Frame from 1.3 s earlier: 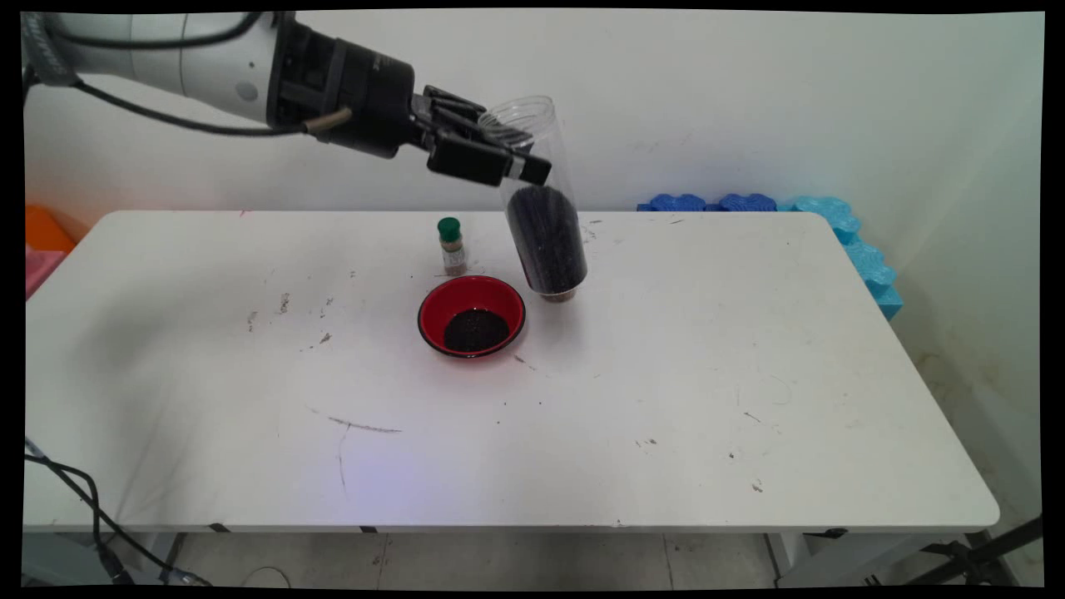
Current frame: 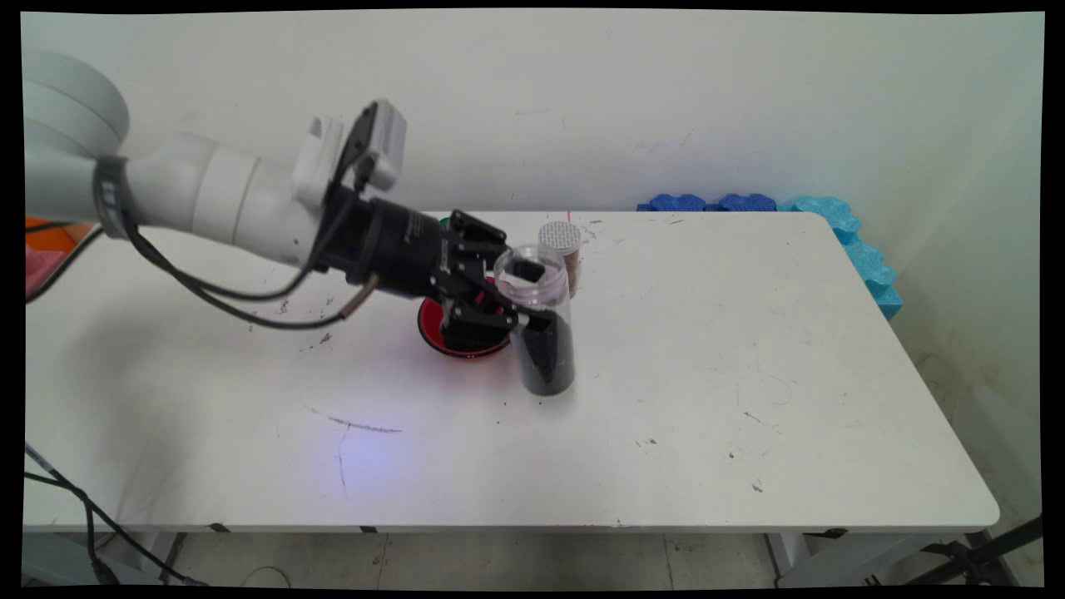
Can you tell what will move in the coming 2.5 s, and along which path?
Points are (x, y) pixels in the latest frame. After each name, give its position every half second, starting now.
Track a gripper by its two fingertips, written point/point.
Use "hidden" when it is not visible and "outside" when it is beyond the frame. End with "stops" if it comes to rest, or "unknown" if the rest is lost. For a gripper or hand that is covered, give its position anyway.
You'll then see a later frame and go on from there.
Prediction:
clear jar of black beans: (539, 319) (543, 346) (545, 366) (545, 376) (544, 382) (544, 386)
robot gripper: (551, 324)/(544, 273) (555, 349)/(549, 301) (560, 369)/(553, 323) (561, 379)/(554, 334) (560, 386)/(553, 341) (559, 389)/(553, 346)

